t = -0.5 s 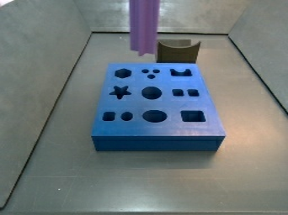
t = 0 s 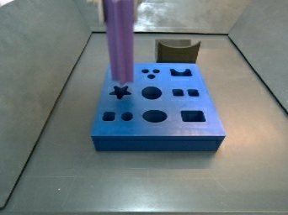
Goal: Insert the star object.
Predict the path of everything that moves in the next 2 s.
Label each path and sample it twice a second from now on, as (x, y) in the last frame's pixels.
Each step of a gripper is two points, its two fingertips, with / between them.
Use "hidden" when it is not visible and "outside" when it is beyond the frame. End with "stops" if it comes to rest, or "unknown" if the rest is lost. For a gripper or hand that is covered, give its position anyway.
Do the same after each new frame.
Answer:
purple star peg: (121, 42) (116, 54) (117, 57) (115, 65) (111, 77)
blue block with shaped holes: (156, 106) (156, 106) (157, 106) (154, 106) (149, 107)
robot gripper: (103, 24)/(135, 22) (99, 40)/(129, 37) (101, 43)/(130, 40) (99, 52)/(128, 49) (95, 67)/(122, 62)

